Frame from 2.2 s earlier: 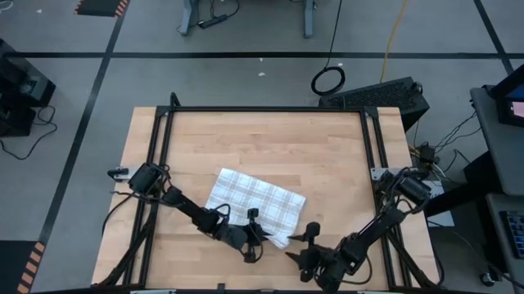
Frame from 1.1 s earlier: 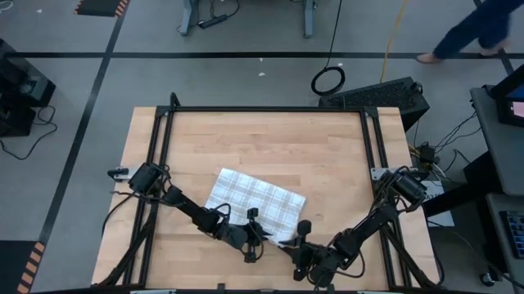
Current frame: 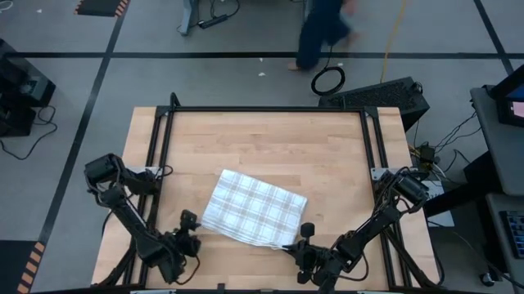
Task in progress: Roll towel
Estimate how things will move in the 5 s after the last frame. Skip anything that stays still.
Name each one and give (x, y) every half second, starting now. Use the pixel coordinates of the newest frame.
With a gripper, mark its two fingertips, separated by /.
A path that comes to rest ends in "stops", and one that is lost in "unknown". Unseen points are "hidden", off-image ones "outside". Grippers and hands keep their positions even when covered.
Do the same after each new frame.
white plaid towel: (255, 209) (255, 209) (255, 209) (256, 221) (260, 223) (264, 222) (269, 221) (267, 226) stops
robot's left gripper: (201, 224)/(197, 235) (206, 217)/(202, 227) (208, 219)/(205, 224) (207, 235)/(207, 235) (209, 249)/(209, 250) (213, 258)/(212, 258) (219, 232)/(219, 232) (215, 238)/(215, 238) (218, 220)/(218, 221) (213, 232)/(213, 233) (218, 227)/(218, 228)
robot's right gripper: (282, 247)/(282, 247) (282, 248)/(282, 248) (282, 248)/(282, 248) (286, 256)/(286, 255) (292, 260)/(292, 260) (303, 259)/(303, 259) (309, 245)/(309, 245) (310, 251)/(310, 251) (311, 242)/(311, 241) (308, 245)/(308, 245) (307, 244)/(307, 244)

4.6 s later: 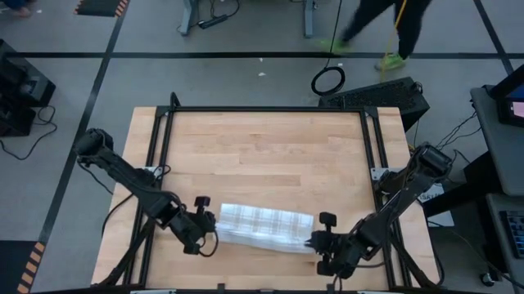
white plaid towel: (264, 228) (264, 229) (260, 243) (258, 264) (259, 264) (258, 257) (257, 255) (257, 254) (257, 253) (254, 243) (249, 226)
robot's left gripper: (214, 229)/(214, 230) (218, 228)/(218, 228) (205, 258)/(205, 259) (206, 249)/(206, 249) (208, 249)/(208, 249) (210, 236)/(210, 236) (214, 228)/(214, 230) (215, 218)/(215, 229) (231, 235)/(229, 243) (226, 224)/(226, 226) (219, 193)/(219, 195)
robot's right gripper: (307, 244)/(307, 244) (305, 242)/(305, 242) (305, 268)/(305, 268) (306, 259)/(306, 259) (306, 264)/(306, 263) (304, 257)/(304, 257) (305, 259)/(306, 255) (305, 259)/(308, 253) (288, 270)/(288, 265) (273, 258)/(273, 258) (261, 236)/(261, 236)

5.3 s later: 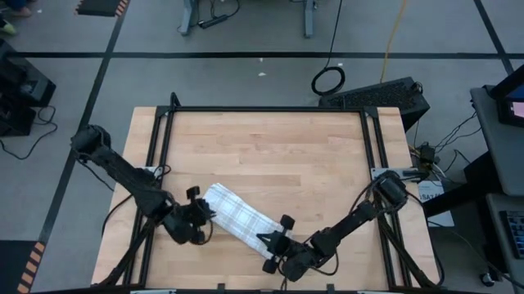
white plaid towel: (246, 221) (242, 218) (247, 213) (247, 212) (245, 212) (248, 210) stops
robot's left gripper: (216, 213)/(216, 215) (208, 205)/(208, 207) (213, 182)/(214, 184) (226, 198)/(227, 200) (226, 207)/(227, 209) (228, 186)/(229, 188) (221, 184)/(222, 186) (228, 175)/(229, 177) (234, 163)/(234, 165) (230, 204)/(230, 206) (224, 247)/(221, 259)
robot's right gripper: (257, 234)/(257, 234) (257, 231)/(257, 231) (257, 228)/(257, 228) (254, 232)/(254, 232) (255, 230)/(255, 230) (254, 229)/(254, 229) (265, 221)/(265, 221) (269, 232)/(269, 232) (261, 237)/(261, 237) (274, 239)/(274, 239) (269, 253)/(268, 245)

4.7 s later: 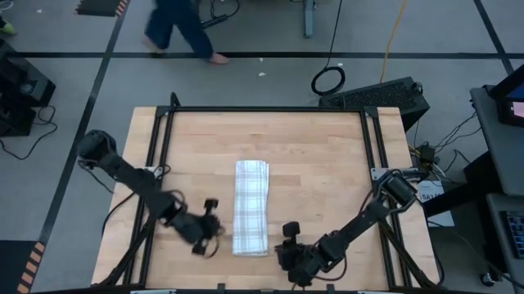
robot's left gripper: (226, 229)/(226, 232) (226, 243)/(221, 260) (236, 248)/(229, 263) (237, 241)/(229, 252) (241, 239)/(232, 250) (242, 241)/(237, 247) (239, 238)/(239, 239) (239, 238)/(239, 239) (238, 233)/(236, 240) (239, 232)/(236, 242) (237, 235)/(234, 245)
robot's right gripper: (275, 248)/(275, 246) (270, 253)/(268, 243) (268, 250)/(263, 236) (264, 251)/(258, 236) (262, 253)/(258, 236) (260, 252)/(257, 238) (267, 253)/(264, 237) (261, 253)/(260, 236) (260, 254)/(258, 240) (256, 250)/(256, 238) (253, 243)/(253, 243)

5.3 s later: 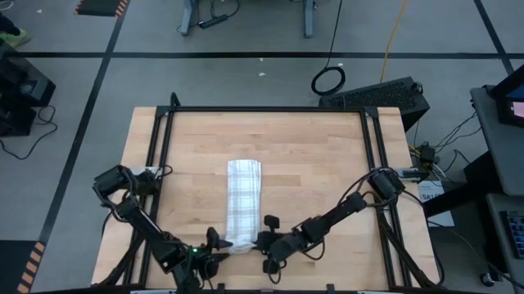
robot's left gripper: (233, 244)/(230, 255) (236, 241)/(235, 257) (238, 232)/(240, 251) (240, 240)/(240, 241) (235, 239)/(235, 240) (238, 246)/(238, 248) (239, 248)/(239, 250) (239, 244)/(239, 247) (227, 250)/(229, 267) (225, 249)/(227, 267) (230, 249)/(231, 256)
robot's right gripper: (251, 245)/(251, 245) (246, 241)/(246, 240) (245, 240)/(245, 239) (245, 239)/(245, 238) (256, 250)/(255, 235) (245, 257)/(246, 238) (243, 255)/(243, 238) (242, 248)/(242, 247) stops

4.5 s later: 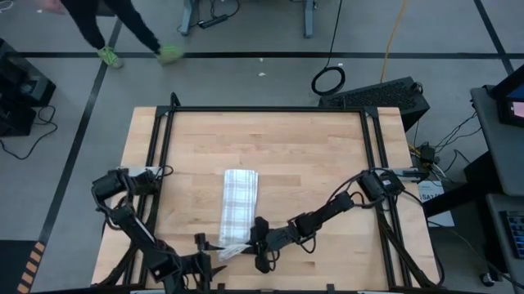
white plaid towel: (238, 212) (239, 214) (239, 216) (241, 216) (242, 211) (242, 202) (240, 196) (239, 200) (238, 206) (238, 212) (236, 214)
robot's left gripper: (225, 249)/(227, 267) (230, 249)/(231, 256) (230, 255)/(230, 256) (235, 254)/(236, 255) (240, 247)/(241, 248) (243, 237)/(244, 237) (249, 230)/(250, 231) (246, 232)/(247, 233) (241, 247)/(242, 248) (241, 252)/(242, 253) (241, 254)/(241, 258)
robot's right gripper: (240, 249)/(240, 249) (239, 249)/(239, 248) (241, 258)/(241, 254) (254, 265)/(252, 253) (258, 266)/(257, 255) (256, 253)/(253, 245) (257, 230)/(253, 222) (260, 232)/(257, 223) (256, 246)/(255, 232) (251, 255)/(250, 244) (249, 248)/(249, 247)

